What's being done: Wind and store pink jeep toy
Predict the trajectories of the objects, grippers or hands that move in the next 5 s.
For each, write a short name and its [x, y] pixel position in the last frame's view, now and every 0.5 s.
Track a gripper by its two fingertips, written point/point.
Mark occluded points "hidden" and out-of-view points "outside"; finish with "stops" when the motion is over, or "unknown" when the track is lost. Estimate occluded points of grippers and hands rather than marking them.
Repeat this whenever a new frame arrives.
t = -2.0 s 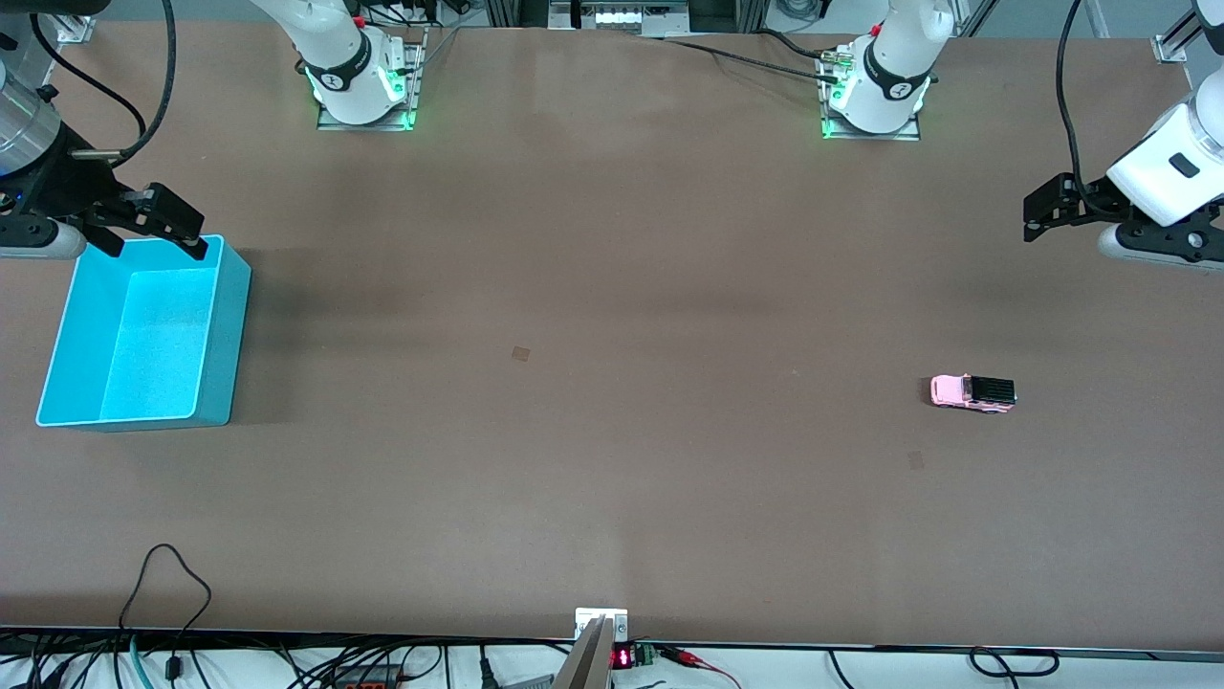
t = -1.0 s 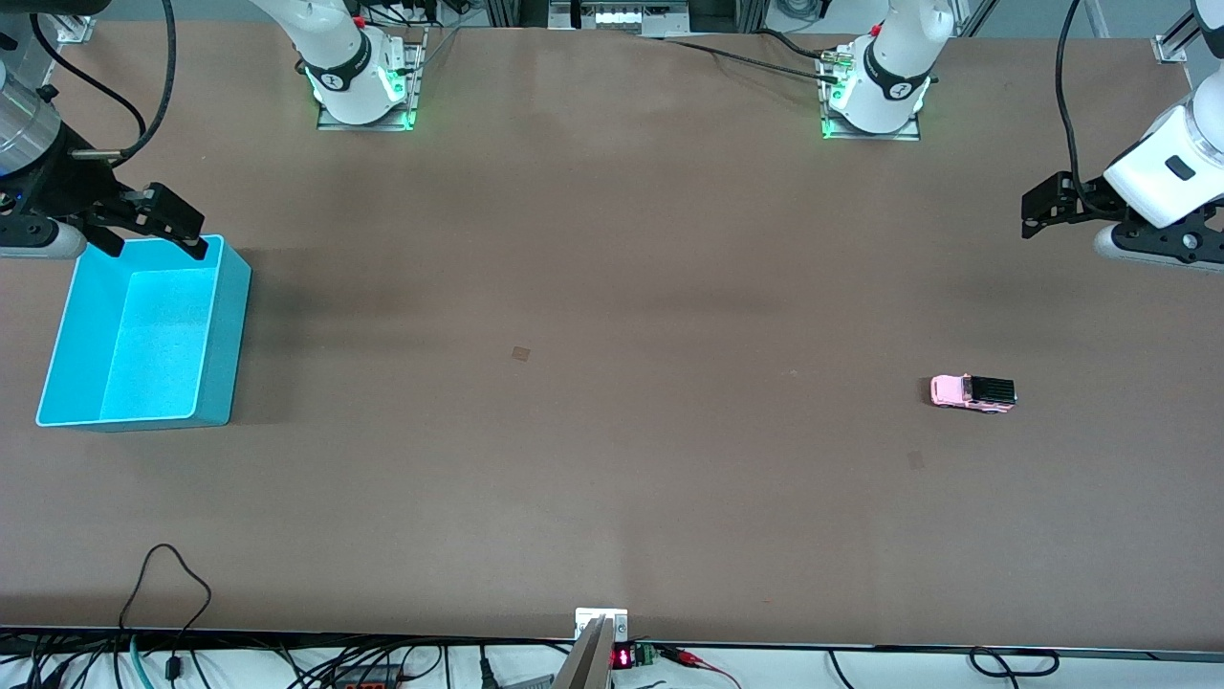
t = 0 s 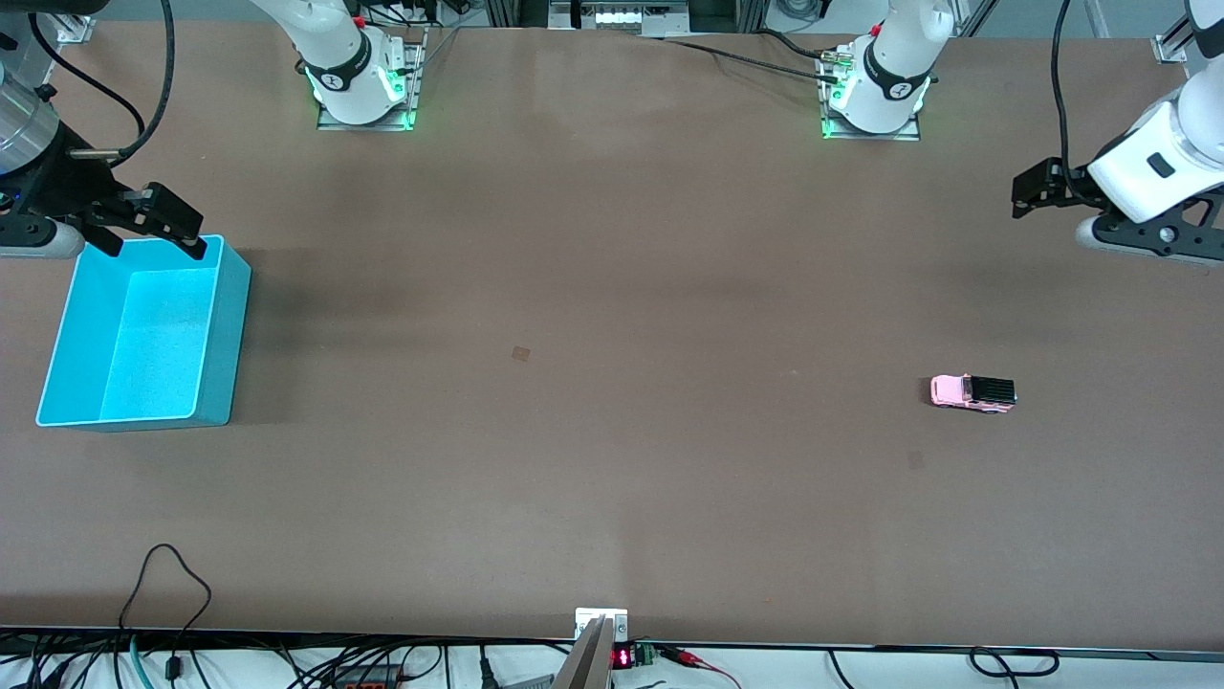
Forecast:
pink toy jeep: [973, 392] [973, 392] [973, 392] [973, 392] [973, 392] [973, 392] [971, 392] [968, 391] [983, 389] [1044, 387] [1083, 385]
robot's left gripper: [1018, 210]/[1095, 222] [1005, 173]/[1076, 195] [1008, 181]/[1059, 230] [1014, 271]/[1043, 329] [1011, 346]/[1020, 400] [984, 357]/[990, 407] [980, 370]/[984, 413] [974, 379]/[976, 405] [978, 377]/[981, 403] [1044, 373]/[1049, 399] [1092, 372]/[1097, 398]

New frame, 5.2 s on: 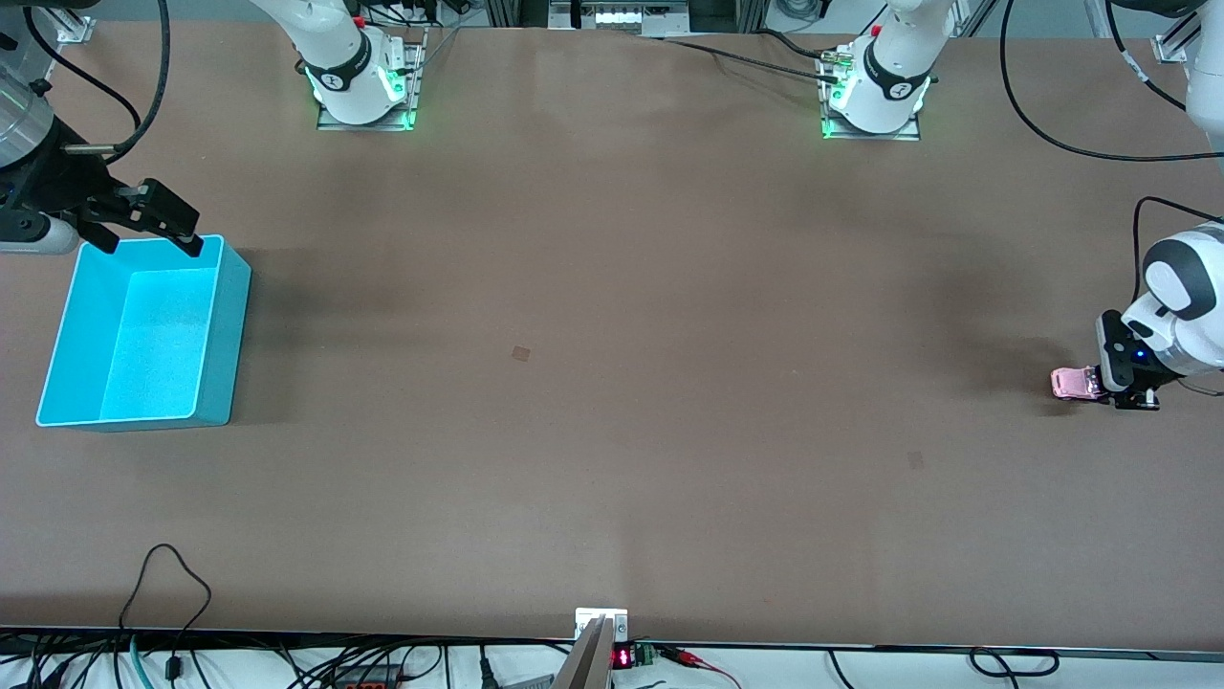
pink toy jeep: [1094, 385] [1098, 385] [1084, 383] [1024, 380] [957, 376] [846, 370] [723, 364] [600, 357] [489, 349] [408, 343] [361, 340]
robot's left gripper: [1098, 373]/[1103, 398] [1102, 372]/[1107, 398] [1085, 351]/[1089, 398] [1084, 335]/[1089, 387] [1040, 311]/[1058, 364] [996, 278]/[1036, 326] [975, 265]/[1044, 288] [1031, 254]/[1108, 251] [1028, 237]/[1104, 238] stops

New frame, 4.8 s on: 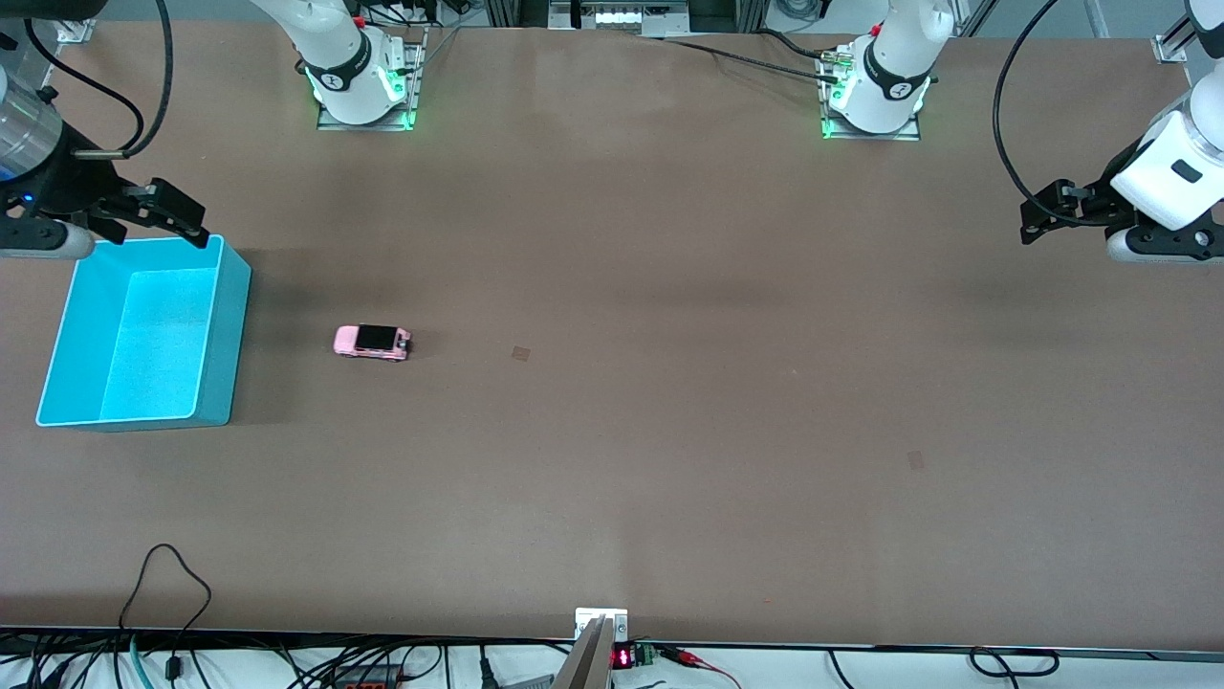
pink toy jeep: [373, 341] [349, 339] [346, 339] [346, 339] [346, 339] [346, 339] [342, 339] [310, 328] [216, 321] [133, 316] [150, 321]
robot's right gripper: [126, 238]/[201, 241] [168, 254]/[238, 236] [237, 307]/[281, 262] [298, 344]/[315, 294] [319, 356]/[334, 308] [332, 356]/[344, 317] [332, 350]/[340, 326] [291, 330]/[311, 308] [189, 316]/[220, 304] [111, 311]/[144, 306] [131, 319]/[161, 317]

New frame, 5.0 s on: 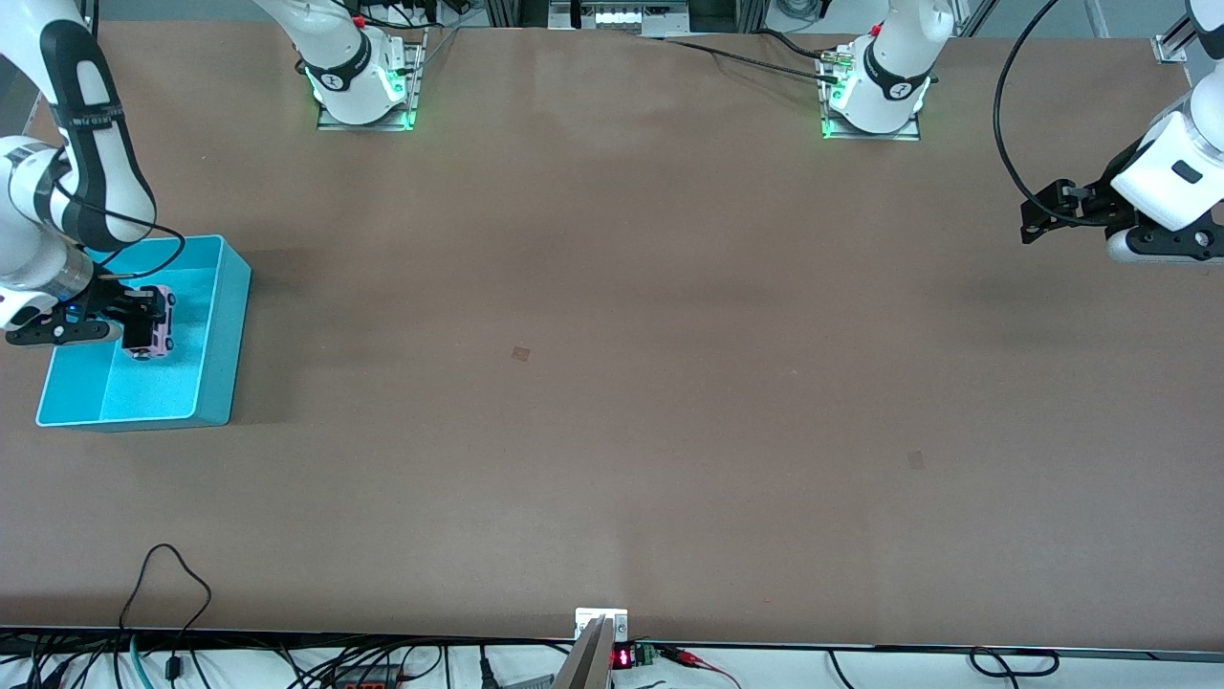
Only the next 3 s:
robot's right gripper: [130, 320]/[159, 317] [146, 313]/[174, 312] [138, 316]/[181, 314] [93, 318]/[154, 308] [119, 299]/[185, 288] [116, 239]/[187, 240] [81, 227]/[157, 231]

